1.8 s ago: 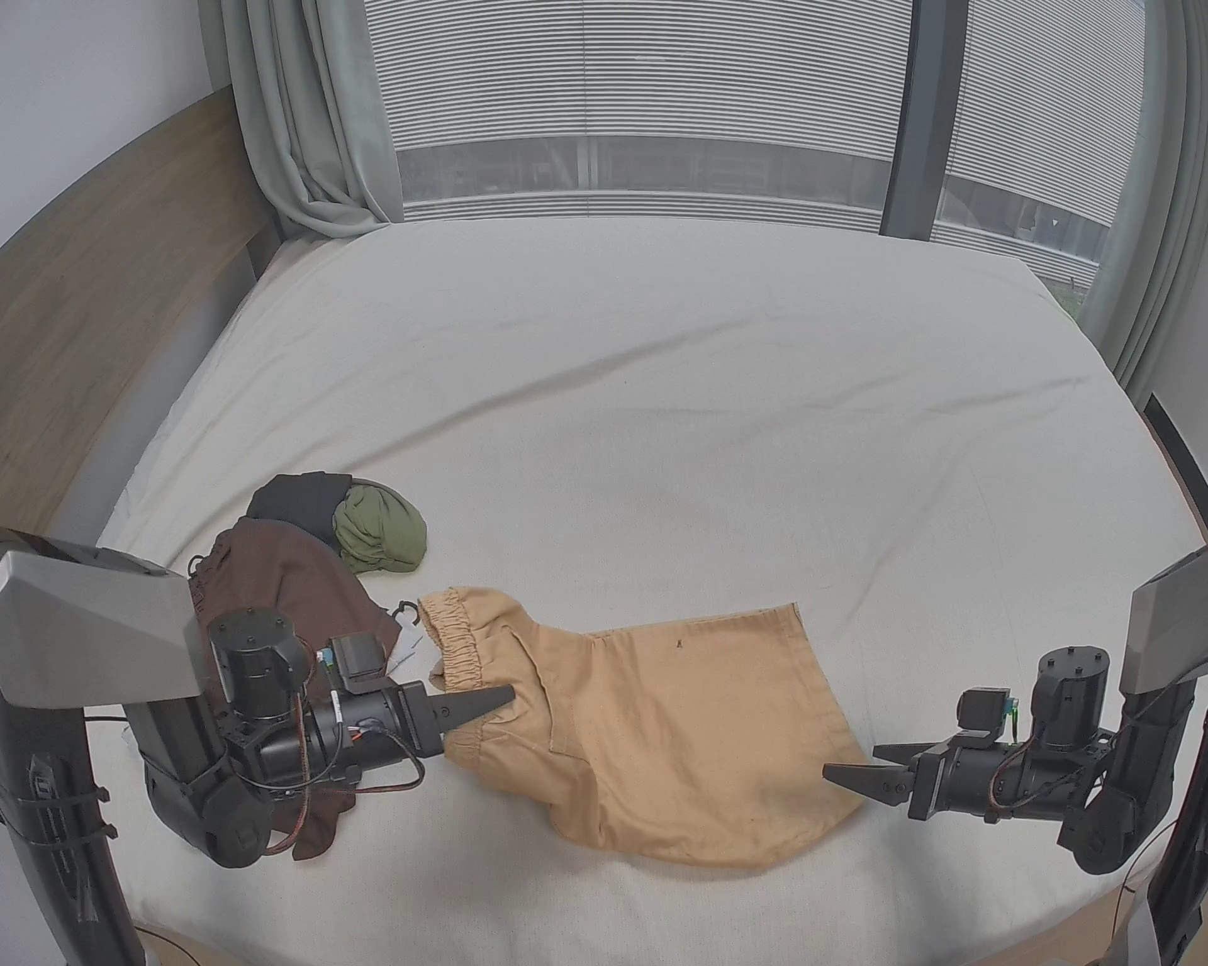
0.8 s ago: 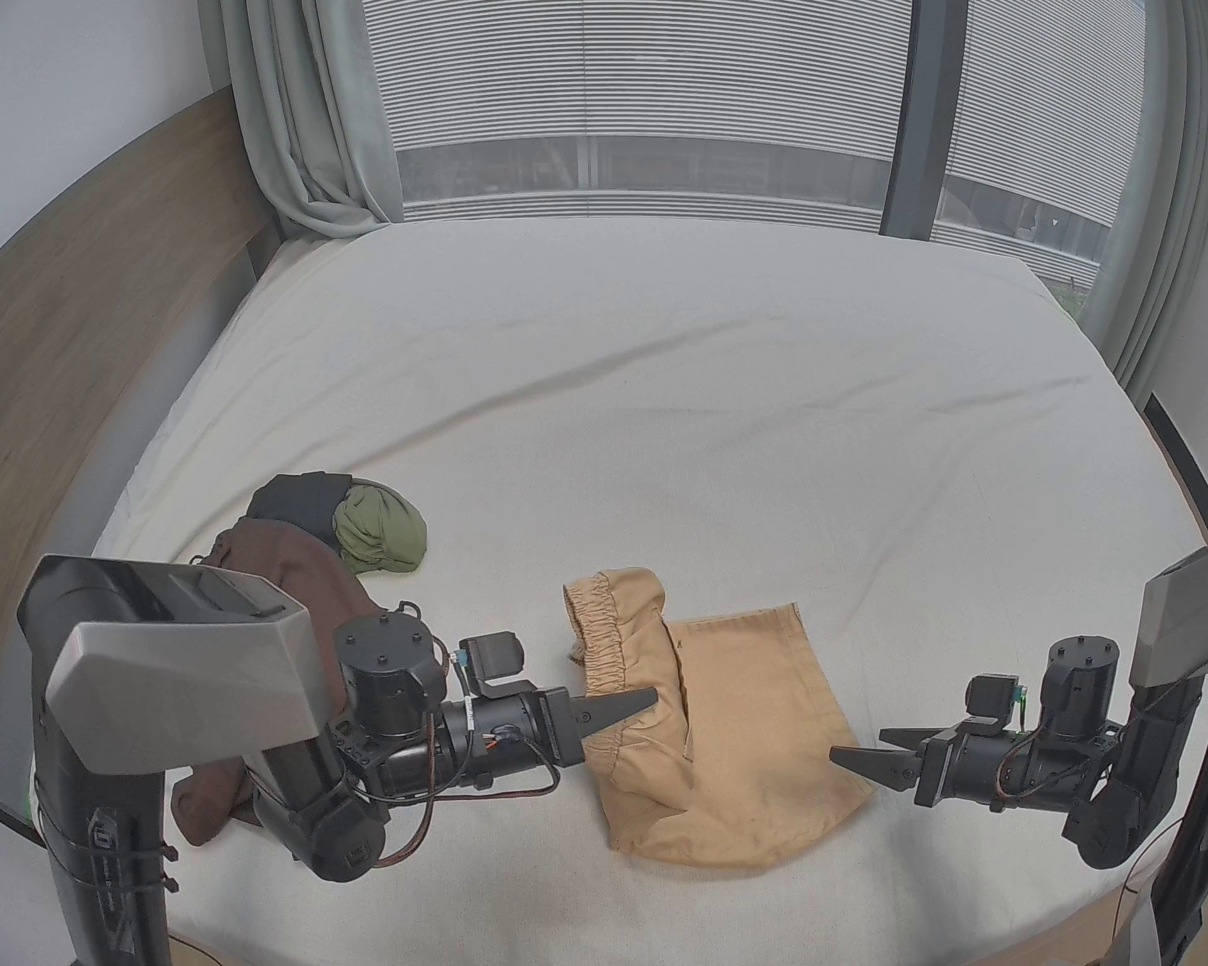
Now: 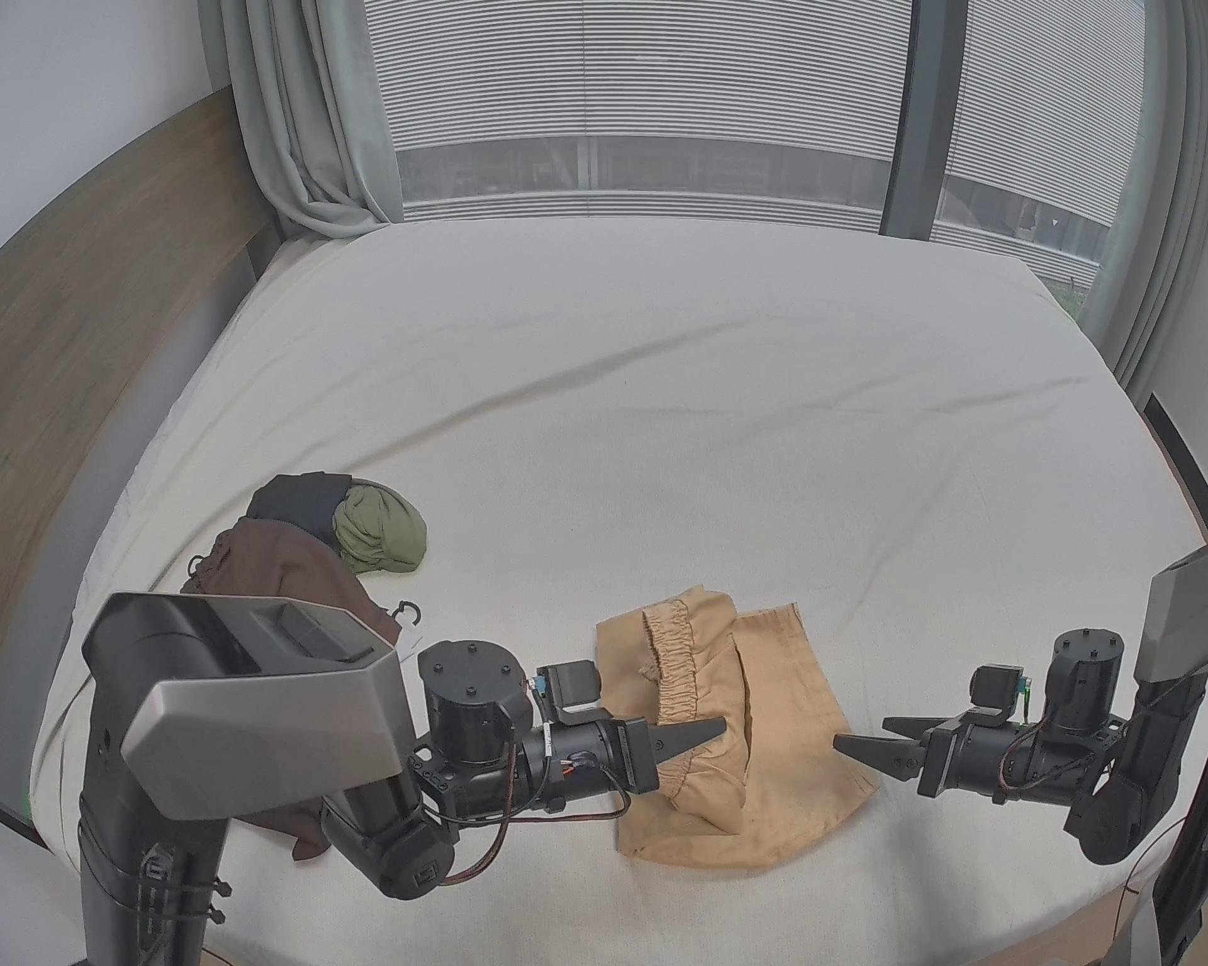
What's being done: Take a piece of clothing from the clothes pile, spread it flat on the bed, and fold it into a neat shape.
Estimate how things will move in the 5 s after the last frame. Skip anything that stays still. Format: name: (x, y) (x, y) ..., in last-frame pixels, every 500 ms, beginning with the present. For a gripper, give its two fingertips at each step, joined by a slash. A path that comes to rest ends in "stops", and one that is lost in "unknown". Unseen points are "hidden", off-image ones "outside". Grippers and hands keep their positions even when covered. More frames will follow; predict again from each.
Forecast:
robot's left gripper: (712, 720)/(719, 720) (737, 728)/(744, 728) (722, 716)/(773, 716) (692, 715)/(755, 714) (605, 719)/(664, 713) (438, 721)/(470, 730) (373, 735)/(410, 784) (362, 748)/(398, 822) (364, 754)/(399, 827) (369, 760)/(403, 834) (371, 763)/(405, 837)
robot's right gripper: (839, 735)/(887, 718) (840, 731)/(888, 714) (842, 725)/(891, 710) (842, 726)/(890, 711) (838, 732)/(887, 716) (831, 741)/(881, 724) (823, 760)/(874, 744) (825, 775)/(879, 761) (828, 789)/(884, 780) (820, 788)/(875, 783) (797, 786)/(852, 782)

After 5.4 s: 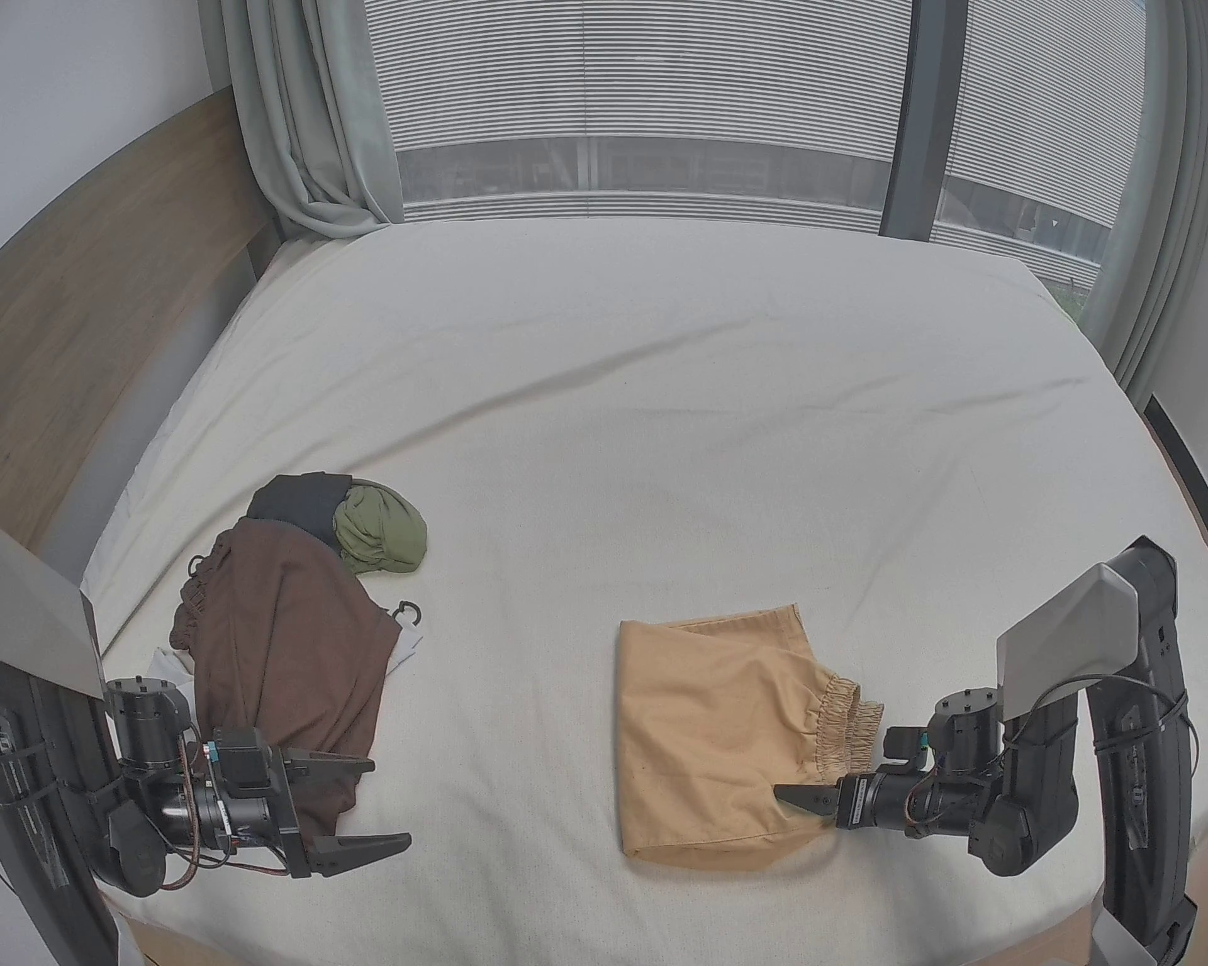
tan shorts: (738, 742) (738, 742) (731, 736) (729, 726) (726, 705) (719, 675) (711, 646) (692, 599) (670, 547) (660, 525) (653, 515)
robot's right gripper: (778, 789)/(834, 785) (801, 790)/(813, 789) (786, 777)/(798, 775) (776, 743)/(787, 739) (769, 710)/(779, 705) (753, 666)/(763, 660) (741, 627)/(751, 623) (721, 572)/(732, 571) (697, 507)/(708, 508) (682, 479)/(694, 481) (676, 477)/(688, 479)

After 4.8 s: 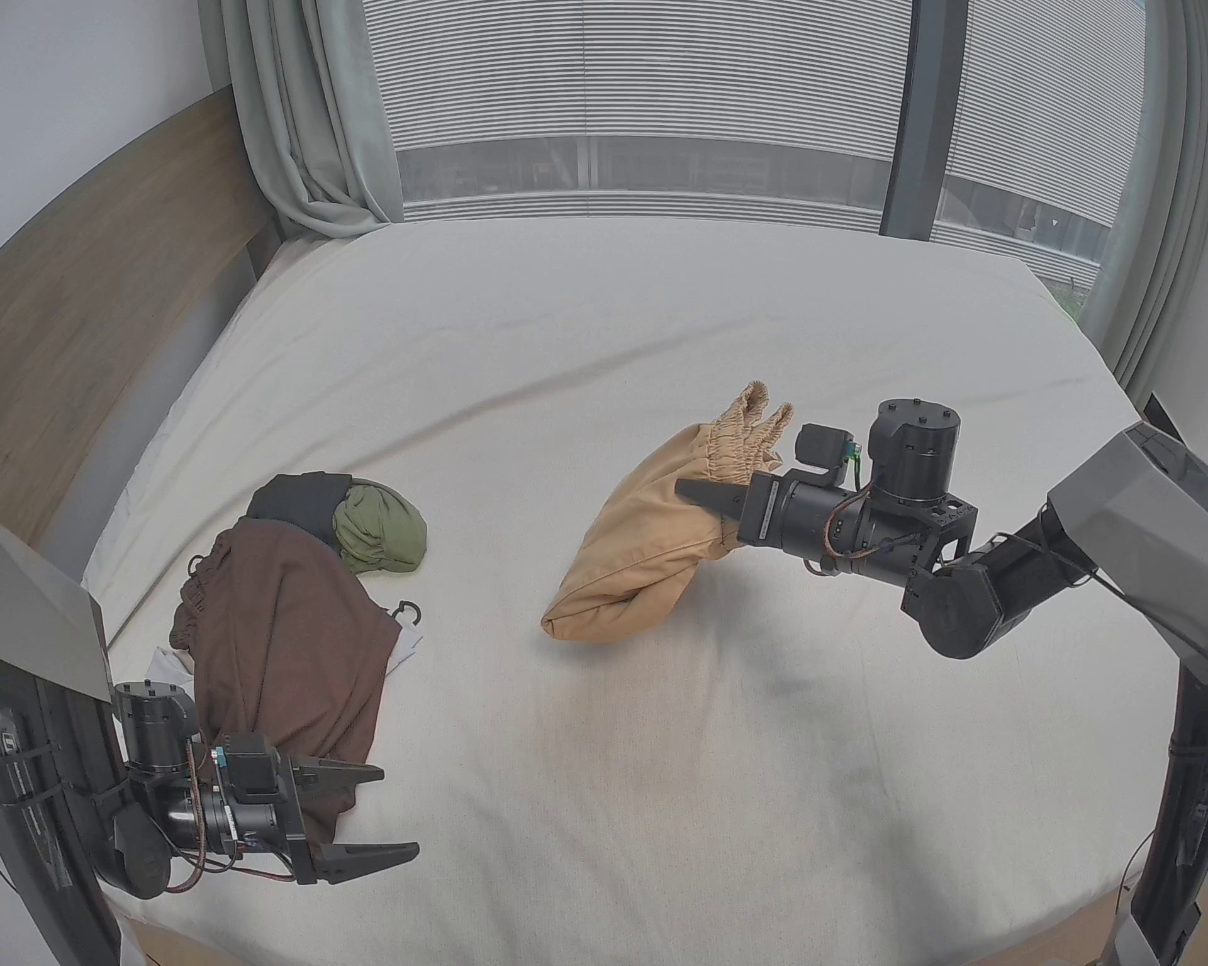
tan shorts: (662, 521) (640, 506) (608, 521) (634, 566) (657, 585) (659, 589) stops
robot's right gripper: (681, 481)/(694, 483) (656, 467)/(668, 468) (622, 486)/(635, 486) (668, 548)/(680, 548) (707, 599)/(719, 598) (709, 622)/(722, 621) (701, 681)/(760, 671) (668, 762)/(730, 736) (634, 636)/(697, 626) (674, 588)/(732, 589) (689, 621)/(745, 623)

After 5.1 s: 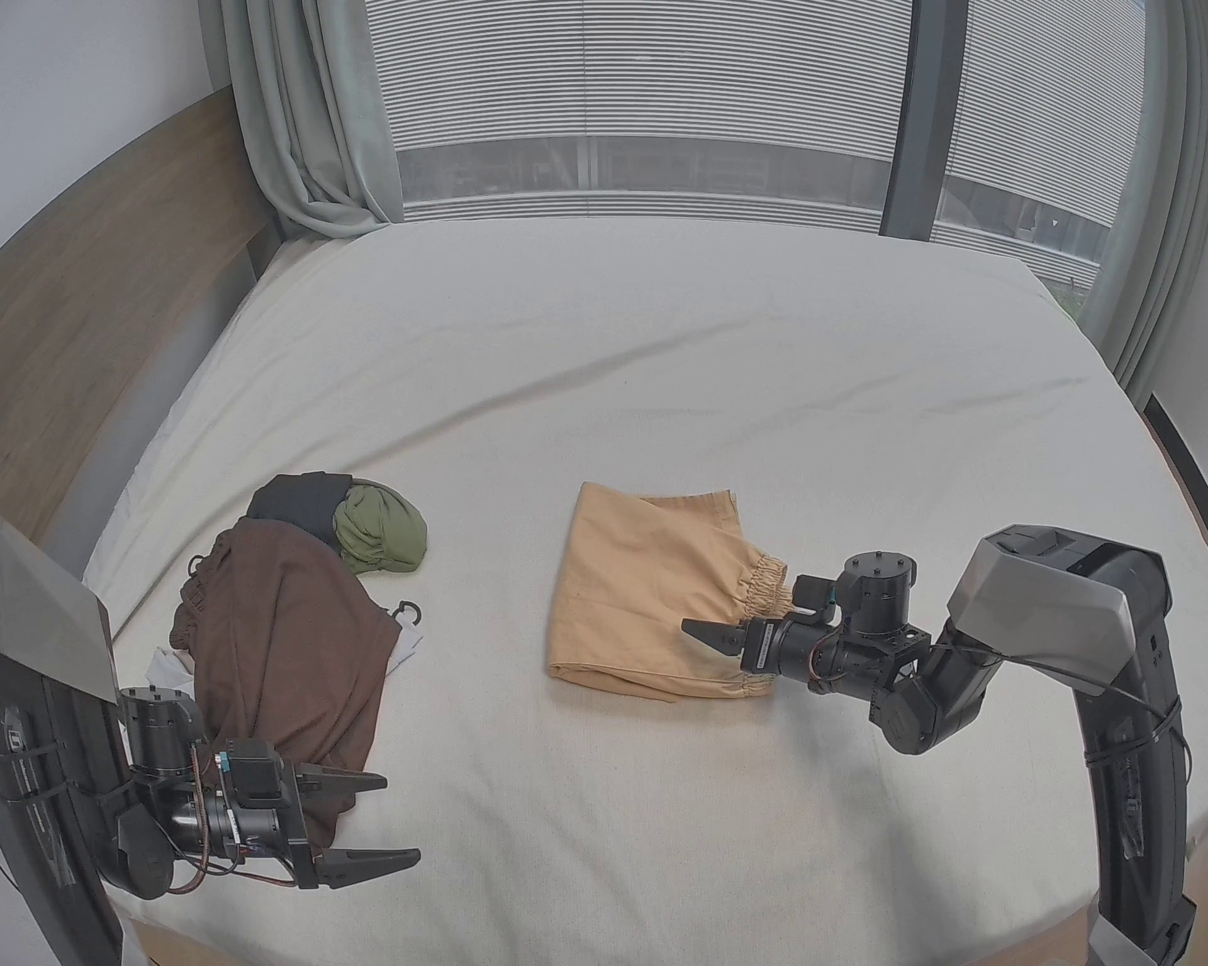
robot's left gripper: (384, 782)/(415, 853) (389, 748)/(419, 838) (423, 748)/(439, 870) (398, 742)/(402, 886) (371, 780)/(373, 929) (337, 842)/outside outside outside (93, 811)/(184, 894) (85, 809)/(174, 892) (55, 808)/(141, 858)
robot's right gripper: (689, 621)/(745, 623) (717, 583)/(775, 582) (919, 566)/(976, 548) (1022, 598)/(1073, 568) (1085, 612)/(1131, 574) (1144, 694)/(1183, 635) (1149, 790)/(1191, 711) (1145, 802)/(1203, 750) (1149, 796)/outside stops

